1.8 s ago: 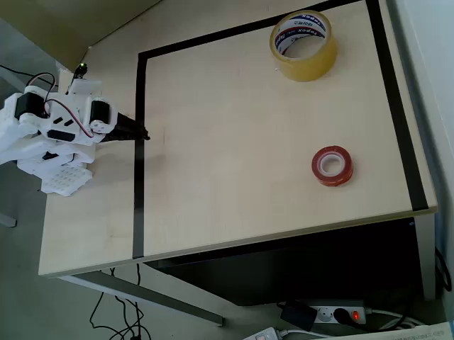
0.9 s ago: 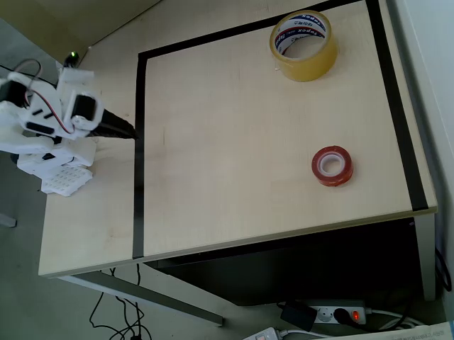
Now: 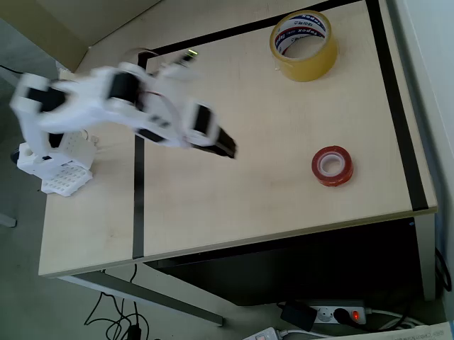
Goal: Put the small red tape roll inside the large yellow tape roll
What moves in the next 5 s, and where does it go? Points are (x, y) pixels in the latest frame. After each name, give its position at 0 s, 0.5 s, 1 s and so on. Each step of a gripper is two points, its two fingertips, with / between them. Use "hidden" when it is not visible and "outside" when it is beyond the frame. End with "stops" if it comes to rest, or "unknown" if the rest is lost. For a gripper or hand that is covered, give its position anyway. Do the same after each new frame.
small red tape roll: (332, 166) (332, 166) (332, 166) (332, 166) (332, 166) (317, 168) (278, 161) (254, 142) (249, 137) stops
gripper: (234, 155)/(234, 155) (282, 122)/(282, 122) (313, 137)/(313, 137) (327, 152)/(327, 152) (331, 166)/(331, 166) (320, 169)/(320, 169) (283, 159)/(283, 159) (254, 131)/(254, 131) (238, 105)/(243, 102) (222, 127)/(248, 120) (207, 132)/(235, 127)

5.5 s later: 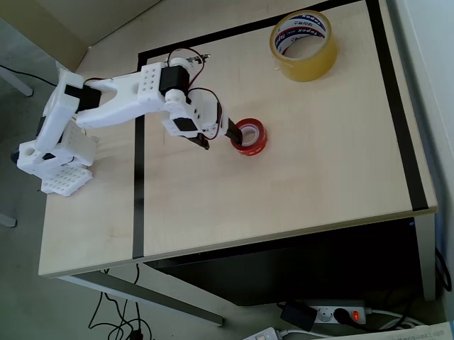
small red tape roll: (249, 137) (244, 127) (240, 120) (240, 120) (240, 120) (247, 120) (261, 79) (276, 32) (287, 1) (295, 23) (303, 44)
gripper: (212, 148)/(239, 146) (219, 146)/(246, 143) (208, 127)/(235, 121) (210, 125)/(237, 119) (217, 131)/(243, 126) (235, 130)/(242, 128) (250, 112)/(255, 109) (277, 35)/(280, 29) (292, 9)/(293, 2) (297, 37)/(303, 23) (287, 39)/(288, 37)

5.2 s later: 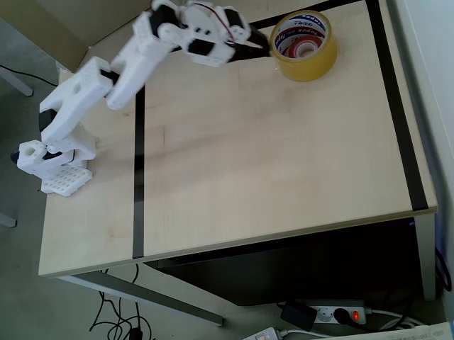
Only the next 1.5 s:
gripper: (271, 50)/(271, 50) (184, 76)/(184, 76) (169, 114)/(169, 114) (157, 130)/(157, 130)

